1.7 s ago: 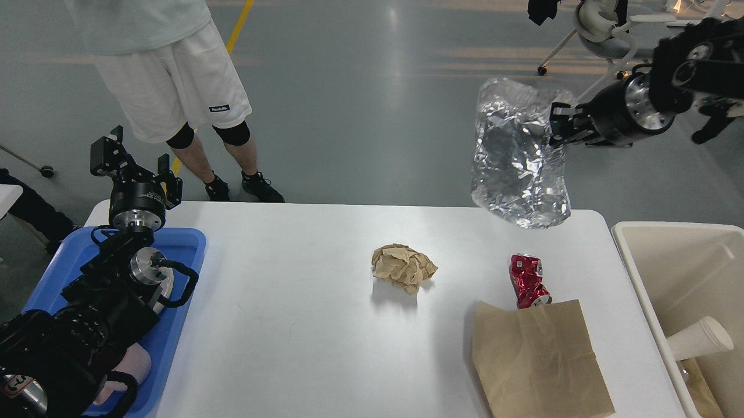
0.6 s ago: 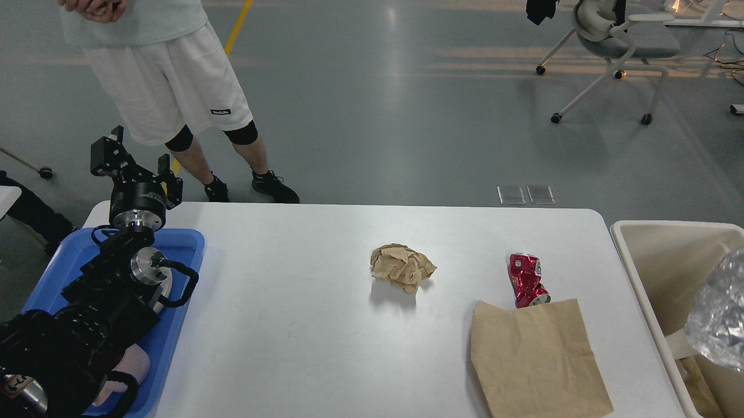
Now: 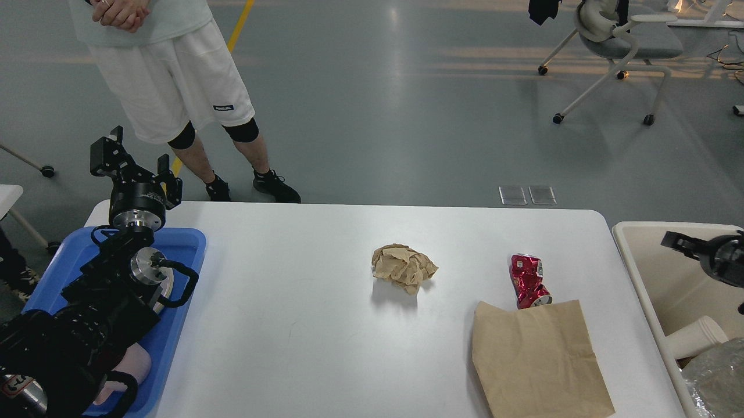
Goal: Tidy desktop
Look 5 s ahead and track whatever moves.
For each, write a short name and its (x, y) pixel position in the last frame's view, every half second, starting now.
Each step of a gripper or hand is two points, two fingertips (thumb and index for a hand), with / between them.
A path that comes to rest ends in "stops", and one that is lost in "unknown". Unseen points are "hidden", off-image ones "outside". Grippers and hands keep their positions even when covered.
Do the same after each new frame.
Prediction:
flat brown paper bag: (541, 362) (541, 362) (541, 362) (536, 361) (527, 360) (522, 344) (533, 284) (603, 190) (709, 255) (714, 337) (701, 366)
human hand on the left: (130, 8)/(139, 24) (121, 5)/(130, 16) (112, 1)/(121, 7) outside outside outside outside outside outside outside outside
human hand on the right: (95, 1)/(93, 19) outside outside outside outside outside outside outside outside (269, 42)/(276, 51) (256, 38)/(263, 46)
robot's right gripper: (665, 240)/(719, 257) (595, 269)/(655, 277) (569, 335)/(625, 341) (555, 351)/(607, 353) (558, 343)/(560, 343) (551, 358)/(551, 358) (556, 255)/(556, 255) (646, 176)/(646, 176) outside (723, 276)/outside (569, 187)/(615, 202)

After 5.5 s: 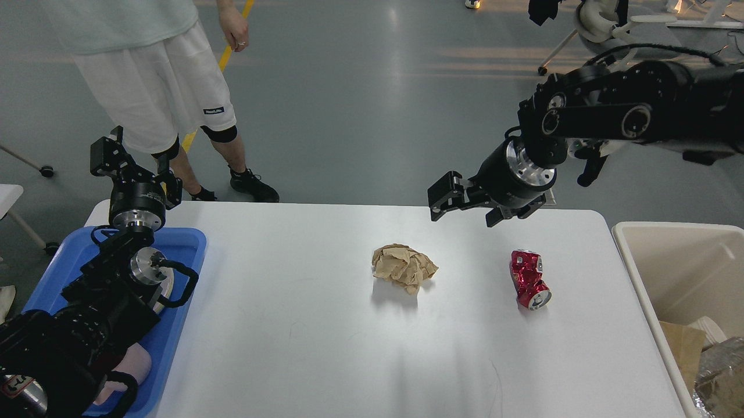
crumpled brown paper ball: (403, 267) (403, 267) (403, 267) (403, 267) (402, 268) (432, 225) (476, 164) (615, 177) (685, 287) (708, 374) (715, 395)
human hand on the right: (229, 43)/(237, 51) (193, 60)/(198, 68) (194, 62)/(200, 71) (195, 65)/(201, 75) (198, 66)/(204, 74) (202, 63)/(209, 71) (206, 60)/(213, 68) (204, 60)/(211, 69) (205, 56)/(211, 64) (225, 55)/(231, 64) (244, 54)/(249, 63)
robot's right gripper: (431, 221)/(482, 226) (404, 269)/(447, 274) (399, 257)/(439, 265) (394, 260)/(433, 269) (410, 276)/(410, 276) (408, 274)/(408, 274) (470, 185)/(470, 185) (633, 166)/(633, 166) (699, 264)/outside (613, 228)/(658, 248) (508, 235)/(555, 221)

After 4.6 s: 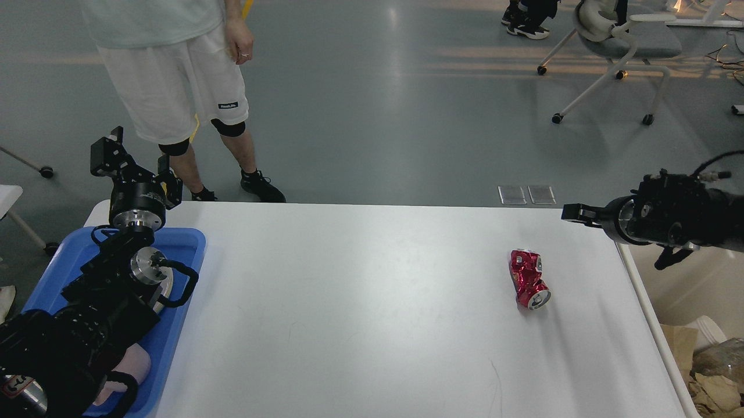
crushed red can: (529, 280) (529, 280) (529, 280) (526, 280) (528, 272) (549, 232) (623, 161) (736, 257) (696, 343) stops
human hand on the right: (233, 56)/(238, 65) (248, 53)/(253, 62) (265, 51)/(270, 60) (258, 57)/(264, 65) (239, 62)/(245, 70) (214, 67)/(220, 75) (196, 70)/(202, 78) (194, 66)/(200, 74) (200, 62)/(206, 71) stops
robot's right gripper: (576, 216)/(623, 228) (503, 237)/(549, 222) (515, 272)/(559, 263) (512, 271)/(543, 267) (519, 282)/(522, 282) (535, 241)/(535, 241) (600, 154)/(600, 154) (720, 240)/outside (728, 255)/outside (679, 146)/(688, 189) (663, 127)/(634, 167)

